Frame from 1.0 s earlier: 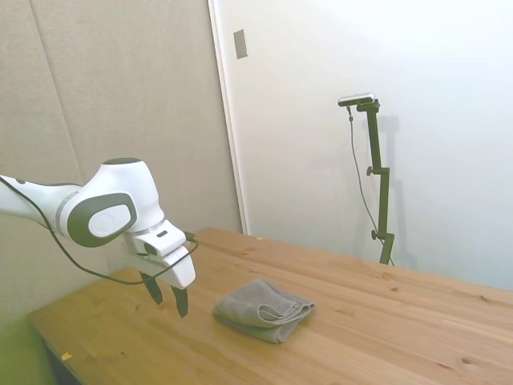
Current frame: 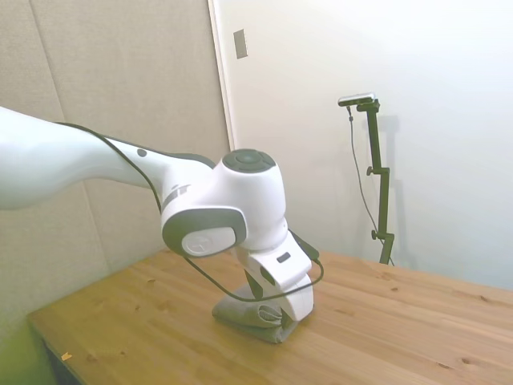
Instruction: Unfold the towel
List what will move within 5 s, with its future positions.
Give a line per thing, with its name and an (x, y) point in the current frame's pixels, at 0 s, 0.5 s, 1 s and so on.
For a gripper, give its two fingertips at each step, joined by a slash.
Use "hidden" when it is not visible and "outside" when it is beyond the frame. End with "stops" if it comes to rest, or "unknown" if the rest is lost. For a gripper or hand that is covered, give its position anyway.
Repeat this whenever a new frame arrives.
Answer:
gray towel: (263, 310) (263, 310) (263, 310) (263, 310) (263, 310) (259, 302) (252, 298) (246, 297) (244, 297) (239, 297) (237, 300)
gripper: (286, 324)/(261, 297) (280, 331)/(255, 304) (277, 330)/(252, 304) (271, 322)/(256, 306) (266, 307)/(264, 304) (247, 269)/(247, 269) (216, 255)/(216, 255) (204, 253)/(204, 253) (195, 256)/(195, 256) (190, 255)/(187, 255) (212, 249)/(198, 249)

